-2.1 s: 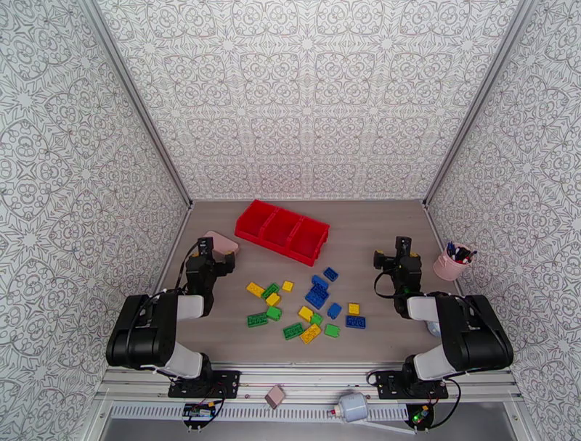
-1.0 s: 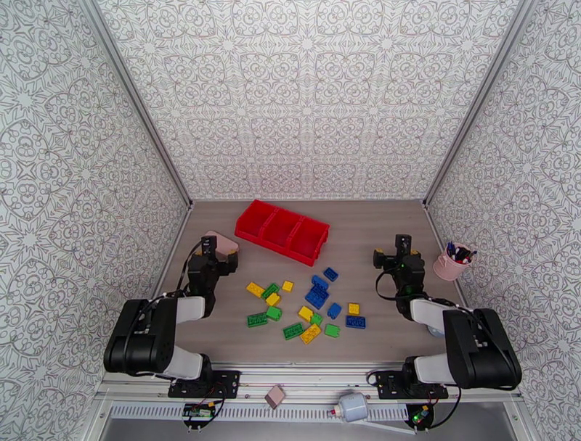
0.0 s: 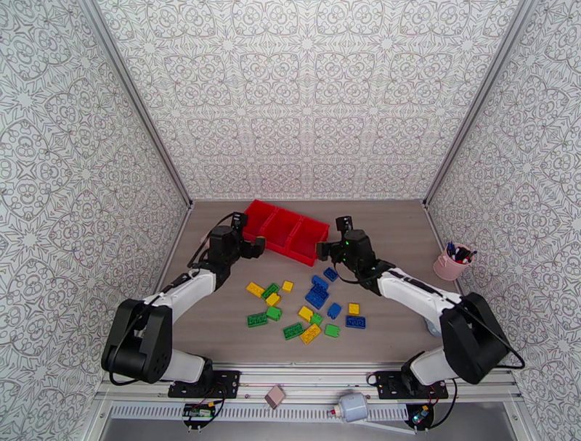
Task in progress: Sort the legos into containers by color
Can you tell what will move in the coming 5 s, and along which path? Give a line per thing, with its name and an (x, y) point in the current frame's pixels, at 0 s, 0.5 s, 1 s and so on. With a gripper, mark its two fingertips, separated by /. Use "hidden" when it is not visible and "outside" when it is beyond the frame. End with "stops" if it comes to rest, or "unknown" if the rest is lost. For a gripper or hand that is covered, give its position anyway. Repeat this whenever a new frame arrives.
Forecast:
red three-compartment tray: (282, 232) (282, 232) (286, 232) (297, 230) (304, 230) stops
dark blue brick: (330, 274) (330, 274) (330, 274) (330, 274) (330, 274) (330, 274) hidden hidden hidden hidden (331, 237)
left gripper: (226, 234)/(261, 238) (237, 232)/(271, 243) (245, 235)/(275, 252) (250, 239)/(279, 258) (255, 246)/(283, 269) (260, 262)/(286, 286) (264, 273)/(288, 297) (269, 277)/(290, 302) (270, 278)/(290, 302) (268, 262)/(292, 284) (265, 256)/(292, 277)
right gripper: (320, 245)/(354, 241) (310, 247)/(331, 246) (319, 247)/(329, 248) (336, 240)/(344, 240) (337, 239)/(357, 236) (329, 261)/(351, 251) (327, 275)/(342, 264) (327, 277)/(337, 269) (329, 274)/(338, 267) (330, 248)/(341, 243) (328, 233)/(343, 230)

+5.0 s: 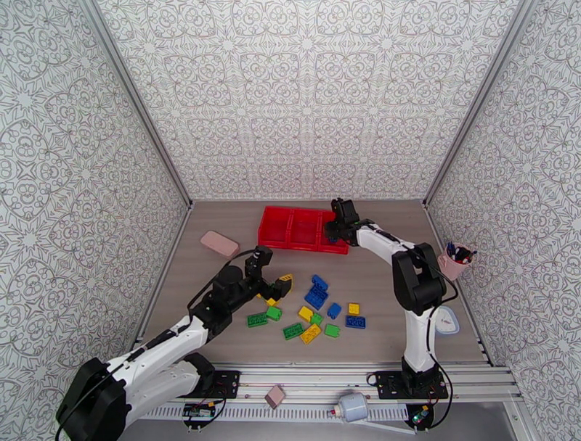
small yellow brick: (288, 286) (288, 286) (288, 286) (288, 286) hidden hidden hidden hidden (310, 230) stops
left gripper: (265, 256)/(292, 277) (269, 262)/(295, 276) (274, 269)/(297, 276) (277, 280)/(296, 284) (281, 284)/(293, 287) (282, 280)/(292, 282) (288, 258)/(299, 260) (300, 226)/(310, 228) (287, 229)/(308, 231) (261, 256)/(284, 252) (253, 291)/(274, 276)
right gripper: (328, 233)/(343, 230) (327, 240)/(344, 232) (325, 246)/(346, 233) (325, 251)/(346, 236) (326, 253)/(346, 237) (327, 253)/(348, 236) (326, 252)/(348, 235) (324, 251)/(345, 233) (323, 251)/(344, 233) (305, 271)/(323, 252) (298, 284)/(316, 265)

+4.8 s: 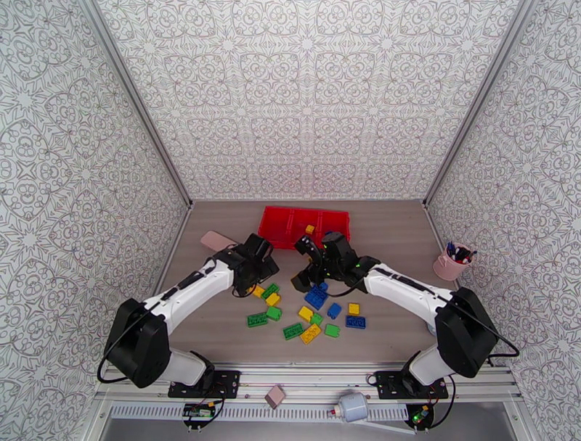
long green brick: (270, 291) (270, 291) (270, 291) (268, 277) (271, 245) (277, 227) hidden hidden (278, 224) stops
left gripper: (251, 283)/(272, 270) (255, 302)/(276, 284) (260, 298)/(275, 285) (260, 282)/(273, 271) (264, 250)/(277, 239) (271, 233)/(283, 222) (265, 235)/(286, 221) (261, 239)/(284, 237) (270, 251)/(290, 271) (276, 258)/(293, 282) (279, 261)/(295, 287)
right gripper: (296, 284)/(314, 265) (300, 284)/(319, 265) (304, 287)/(323, 269) (308, 281)/(331, 266) (312, 271)/(338, 260) (313, 269)/(340, 260) (316, 273)/(340, 263) (317, 279)/(339, 271) (313, 280)/(332, 274) (314, 281)/(328, 277) (317, 276)/(328, 272)

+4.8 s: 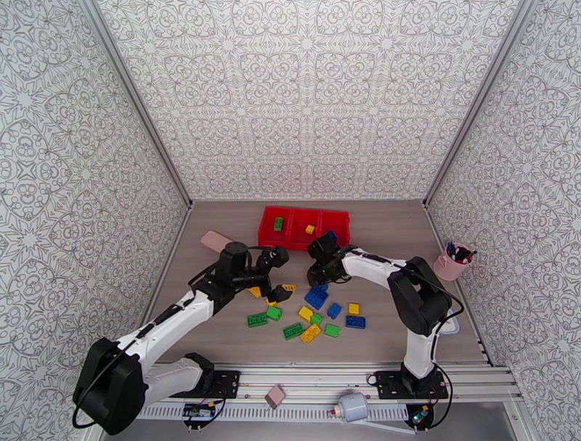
long blue brick: (320, 284) hidden hidden hidden (337, 235) stops
right gripper: (314, 282)/(326, 279) (321, 267)/(332, 263) (327, 251)/(339, 247) (330, 238)/(344, 235) (330, 232)/(348, 230) (328, 256)/(350, 248) (330, 289)/(345, 276) (331, 315)/(340, 300) (331, 313)/(339, 304) (332, 282)/(341, 276) (335, 270)/(348, 265)

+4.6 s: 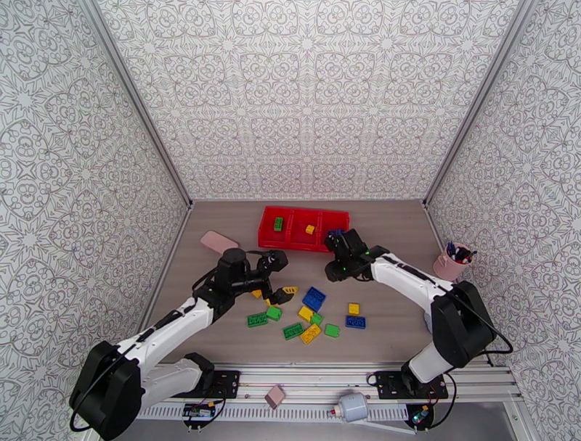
small yellow brick: (354, 309) (354, 309) (354, 309) (354, 309) (354, 309) (353, 309) (351, 309) hidden hidden (300, 237) (300, 237)
left gripper: (281, 264)/(297, 290) (285, 267)/(297, 296) (289, 270)/(297, 301) (292, 272)/(297, 307) (295, 277)/(298, 312) (295, 272)/(299, 307) (293, 268)/(299, 301) (281, 263)/(296, 290) (267, 258)/(291, 276) (249, 263)/(277, 267) (243, 274)/(269, 267)
right gripper: (332, 275)/(341, 269) (335, 269)/(350, 264) (338, 262)/(358, 259) (341, 256)/(366, 254) (341, 301)/(365, 301) (344, 305)/(361, 305) (343, 297)/(354, 297) (324, 256)/(336, 255) (307, 231)/(320, 228) (303, 231)/(322, 226) (303, 239)/(325, 229)

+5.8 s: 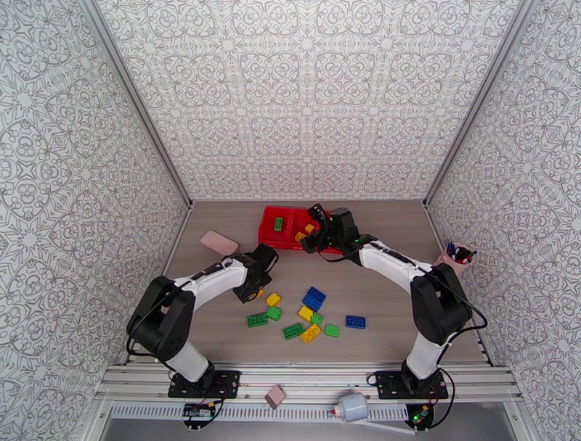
long yellow brick: (254, 289) (254, 289) (255, 289) hidden hidden hidden (304, 235) stops
left gripper: (245, 296)/(265, 282) (248, 296)/(263, 285) (250, 294)/(261, 286) (270, 262)/(282, 256) (290, 235)/(302, 233) (293, 228)/(308, 227) (281, 236)/(303, 238) (266, 270)/(291, 276) (264, 301)/(286, 308) (265, 305)/(283, 311) (268, 302)/(281, 306)
right gripper: (304, 245)/(325, 232) (304, 245)/(325, 232) (304, 243)/(326, 230) (312, 241)/(340, 233) (320, 245)/(350, 239) (320, 249)/(348, 240) (316, 256)/(341, 242) (315, 266)/(335, 247) (314, 270)/(333, 250) stops

